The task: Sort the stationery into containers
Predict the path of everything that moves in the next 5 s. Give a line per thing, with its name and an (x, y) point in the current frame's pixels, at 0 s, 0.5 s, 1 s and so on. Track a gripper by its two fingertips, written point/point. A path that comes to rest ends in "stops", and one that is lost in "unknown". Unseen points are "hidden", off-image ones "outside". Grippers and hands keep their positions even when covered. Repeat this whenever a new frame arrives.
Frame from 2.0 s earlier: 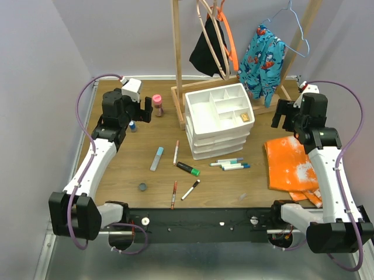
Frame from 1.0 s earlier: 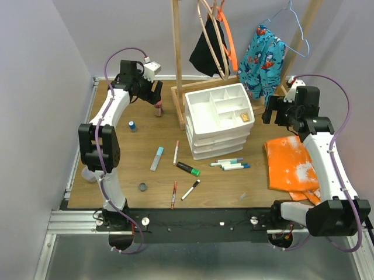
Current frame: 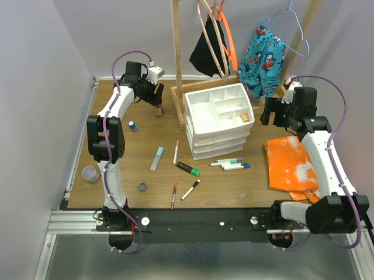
pink-capped clear bottle: (158, 106) (158, 105) (160, 105) (169, 98) (189, 84) (195, 88) (202, 93) (205, 95) stops
robot's left gripper: (151, 96)/(161, 102) (155, 98)/(161, 101) (153, 96)/(159, 100) (165, 94)/(171, 102) (185, 76)/(190, 85) (191, 79)/(197, 87) (199, 85)/(204, 92) (200, 84)/(207, 94) (183, 76)/(194, 94) (127, 137)/(139, 156) (93, 164)/(110, 176)
robot's right gripper: (262, 118)/(282, 119) (261, 119)/(281, 120) (262, 120)/(282, 120) (262, 124)/(282, 124) (263, 126)/(284, 126) (263, 131)/(284, 132) (263, 134)/(283, 135) (262, 135)/(283, 135) (262, 135)/(283, 135) (260, 137)/(280, 136) (254, 130)/(273, 127)

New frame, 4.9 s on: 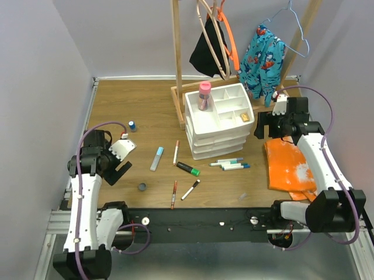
clear round jar: hidden hidden hidden hidden (90, 173) (93, 171) (96, 165) (115, 133) (154, 109) (189, 108) (203, 113)
robot's left gripper: (101, 161)/(115, 176) (84, 163)/(103, 168) (83, 175)/(102, 175) (82, 173)/(101, 173) (81, 174)/(99, 172) (84, 171)/(100, 169) (89, 168)/(102, 167) (106, 126)/(119, 131) (152, 95)/(161, 105) (186, 97)/(193, 110) (203, 103)/(209, 116)
robot's right gripper: (255, 133)/(274, 131) (253, 123)/(271, 120) (253, 119)/(270, 116) (253, 116)/(270, 114) (252, 117)/(270, 115) (252, 118)/(270, 117) (251, 122)/(269, 121) (251, 124)/(269, 122) (256, 126)/(275, 125) (259, 134)/(279, 132) (261, 136)/(280, 135)

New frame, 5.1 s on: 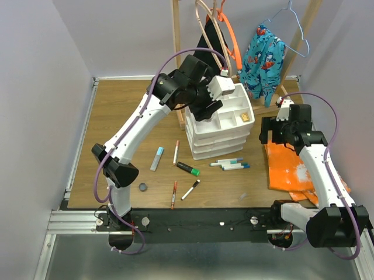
robot's left gripper: (205, 104)/(210, 117) (205, 110)/(210, 122) (205, 107)/(212, 123) (170, 89)/(182, 107) (126, 103)/(139, 114) (127, 112)/(138, 119) (127, 116)/(136, 121) (125, 120)/(133, 123) (127, 120)/(133, 123) (128, 122)/(133, 123) (126, 123)/(132, 125)

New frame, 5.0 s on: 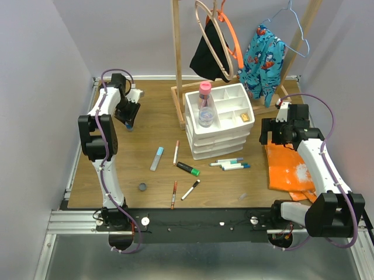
small blue glue stick: (129, 125) (129, 128) (129, 131) (137, 169) (141, 184) (142, 184) (142, 183) (141, 183) (147, 164) (161, 136) hidden
small grey round cap: (143, 187) (143, 187) (143, 187) (143, 187) (143, 187) (143, 186) (142, 185) (141, 185) (148, 167) (162, 139) hidden
robot's left gripper: (127, 124)/(132, 126) (128, 126)/(132, 128) (126, 131)/(130, 133) (135, 167)/(137, 171) (141, 180)/(142, 184) (140, 181)/(141, 186) (139, 180)/(141, 185) (140, 182)/(141, 187) (140, 182)/(142, 187) (162, 132)/(164, 138) (213, 115)/(214, 123)

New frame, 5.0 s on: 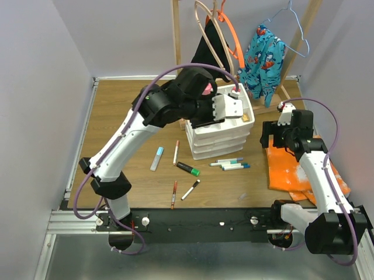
robot's left gripper: (212, 114)/(213, 121) (222, 120)/(223, 127) (223, 122)/(224, 128) (223, 115)/(225, 130) (227, 103)/(230, 120) (228, 94)/(232, 113) (178, 105)/(188, 123) (145, 129)/(160, 138) (142, 138)/(155, 143) (146, 149)/(156, 152) (156, 148)/(165, 151)
robot's right gripper: (261, 140)/(281, 138) (261, 139)/(281, 137) (261, 140)/(280, 138) (261, 140)/(280, 139) (261, 141)/(280, 140) (261, 141)/(281, 140) (261, 141)/(280, 140) (260, 133)/(278, 129) (257, 142)/(274, 134) (261, 142)/(278, 132) (261, 139)/(279, 131)

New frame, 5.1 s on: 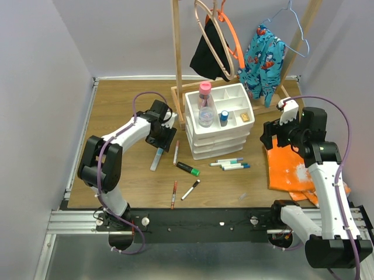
light blue highlighter: (157, 159) (157, 159) (158, 156) (166, 143) (177, 128) (212, 99) (222, 83) (219, 78) (219, 86) (215, 93) (214, 93)
robot's left gripper: (159, 147)/(168, 151) (158, 146)/(165, 149) (159, 148)/(164, 151) (160, 148)/(163, 150) (189, 113)/(192, 116) (220, 85)/(222, 89) (226, 68)/(229, 71) (220, 67)/(223, 70) (217, 68)/(222, 72) (213, 69)/(220, 74) (174, 96)/(183, 105)
robot's right gripper: (261, 137)/(280, 130) (263, 138)/(282, 131) (263, 139)/(282, 132) (263, 138)/(283, 132) (264, 139)/(284, 133) (266, 139)/(287, 133) (269, 140)/(289, 134) stops

